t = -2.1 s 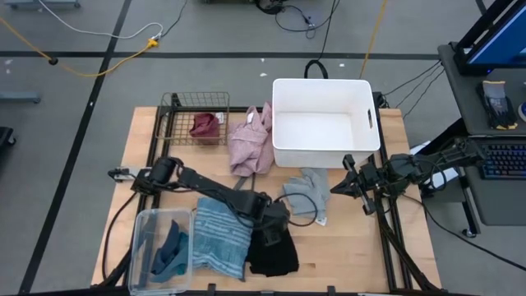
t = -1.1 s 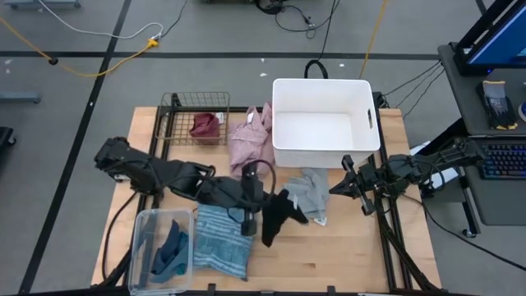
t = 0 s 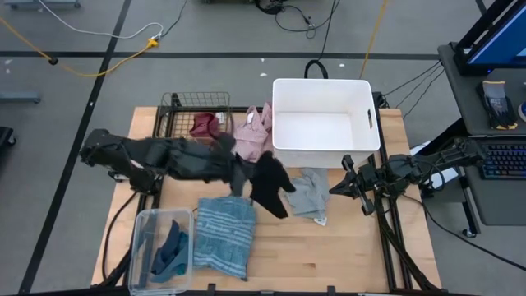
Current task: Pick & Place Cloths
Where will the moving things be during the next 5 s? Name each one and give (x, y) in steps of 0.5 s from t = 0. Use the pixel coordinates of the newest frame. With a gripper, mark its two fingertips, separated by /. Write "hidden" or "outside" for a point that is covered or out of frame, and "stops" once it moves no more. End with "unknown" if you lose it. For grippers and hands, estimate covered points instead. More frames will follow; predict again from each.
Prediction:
black cloth: (269, 183) (235, 124) (199, 79) (194, 81) (185, 96) (186, 110) (193, 117) (192, 121) (191, 126) stops
robot's left gripper: (266, 167)/(266, 167) (220, 103)/(220, 103) (180, 56)/(180, 56) (180, 57)/(180, 57) (169, 76)/(169, 76) (175, 88)/(175, 88) (188, 107)/(188, 107) (183, 123)/(184, 123) (178, 126)/(184, 127) (175, 126)/(188, 128) (189, 109)/(202, 110)
robot's right gripper: (330, 191)/(330, 191) (330, 191)/(330, 191) (330, 191)/(330, 191) (330, 191)/(330, 191) (330, 191)/(330, 191) (330, 191)/(330, 191) (330, 192)/(330, 192) (330, 192)/(330, 192) (330, 192)/(330, 192) (330, 191)/(330, 191) (326, 214)/(326, 214)

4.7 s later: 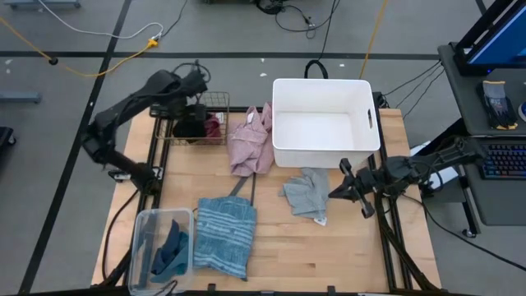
gray cloth with tag: (306, 194) (306, 194) (306, 194) (306, 194) (306, 194) (306, 194) (306, 194) (305, 196) (302, 212) (319, 220) (343, 217)
robot's left gripper: (172, 120)/(186, 121) (202, 106)/(213, 109) (217, 113)/(226, 121) (218, 116)/(227, 125) (218, 117)/(227, 126) (218, 117)/(227, 126) (218, 117)/(227, 126) (218, 117)/(227, 126) (220, 122)/(228, 130) (222, 128)/(230, 136) (225, 141)/(230, 152)
robot's right gripper: (329, 196)/(329, 196) (323, 222)/(323, 222) (325, 217)/(325, 217) (326, 218)/(321, 213) (325, 213)/(315, 206) (325, 212)/(316, 206) (319, 211)/(312, 206) (313, 209)/(313, 208) (308, 211)/(308, 211) (317, 210)/(316, 210) (365, 216)/(364, 215)

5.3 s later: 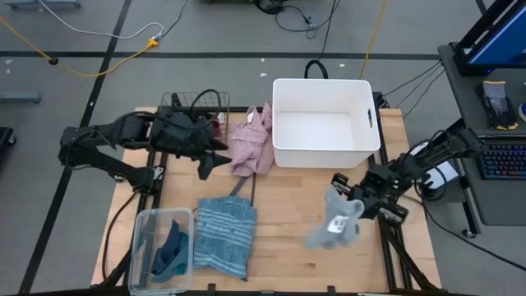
gray cloth with tag: (337, 220) (303, 200) (297, 201) (301, 202) (305, 204) (305, 195) (306, 194) (297, 201) (275, 173) (239, 131) (211, 106)
robot's left gripper: (229, 149)/(232, 160) (269, 174)/(266, 189) (299, 195)/(294, 209) (305, 212)/(298, 226) (307, 208)/(300, 222) (309, 195)/(305, 208) (309, 194)/(308, 195) (299, 206)/(299, 206) (283, 178)/(283, 178) (243, 130)/(243, 130) (217, 103)/(217, 103)
robot's right gripper: (351, 216)/(351, 216) (315, 194)/(315, 194) (304, 192)/(304, 192) (299, 187)/(298, 187) (295, 184)/(295, 184) (296, 183)/(296, 183) (296, 183)/(296, 182) (311, 194)/(306, 189) (336, 202)/(326, 195) (349, 204)/(339, 198) (353, 204)/(344, 196)

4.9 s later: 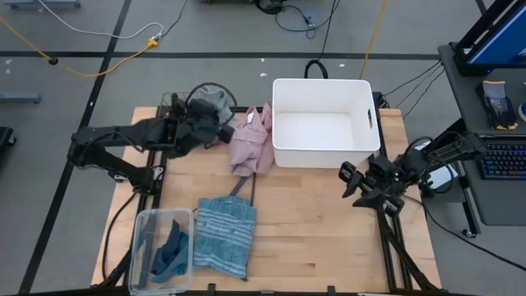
gray cloth with tag: (213, 106) (205, 104) (196, 108) (194, 119) (196, 126) (197, 128) stops
robot's left gripper: (220, 105)/(220, 105) (201, 99)/(201, 99) (197, 102)/(197, 102) (199, 110)/(199, 110) (202, 122)/(202, 123) (199, 125)/(202, 128) (196, 122)/(205, 130) (223, 128)/(232, 135) (236, 151)/(246, 156) (240, 151)/(247, 163) (243, 149)/(249, 161)

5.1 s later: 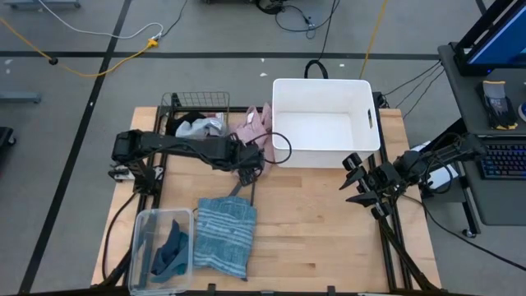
pink cloth: (251, 142) (251, 142) (251, 142) (251, 142) (252, 143) (249, 147) (244, 148) (237, 116) (258, 112) (282, 107) (305, 102)
robot's left gripper: (243, 151)/(249, 163) (247, 150)/(252, 162) (246, 153)/(252, 164) (245, 158)/(247, 162) (248, 164)/(248, 164) (247, 148)/(247, 148) (236, 128)/(236, 128) (220, 95)/(220, 95) (245, 81)/(245, 81) (286, 74)/(286, 74) (302, 74)/(302, 74)
robot's right gripper: (347, 198)/(341, 189) (348, 198)/(342, 188) (348, 197)/(342, 188) (348, 197)/(342, 187) (348, 197)/(342, 187) (349, 196)/(343, 186) (350, 196)/(344, 186) (350, 195)/(344, 186) (331, 185)/(328, 175) (330, 185)/(327, 176) (341, 202)/(335, 192)

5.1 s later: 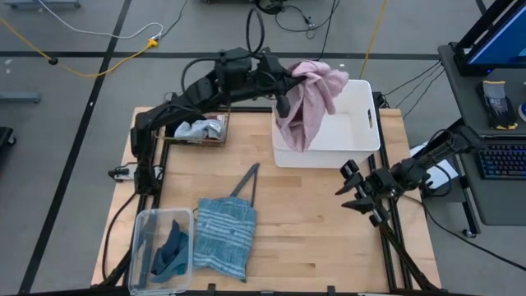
pink cloth: (308, 101) (315, 115) (318, 127) (319, 104) (313, 123) (309, 134) stops
robot's left gripper: (305, 75)/(305, 75) (315, 86)/(315, 86) (320, 101)/(320, 101) (317, 79)/(317, 79) (309, 119)/(309, 119) (307, 127)/(308, 130) (300, 122)/(303, 133) (268, 172)/(267, 187) (249, 205)/(254, 219) (230, 221)/(232, 238) (223, 220)/(224, 238)
robot's right gripper: (342, 203)/(336, 194) (352, 215)/(347, 204) (346, 217)/(344, 212) stops

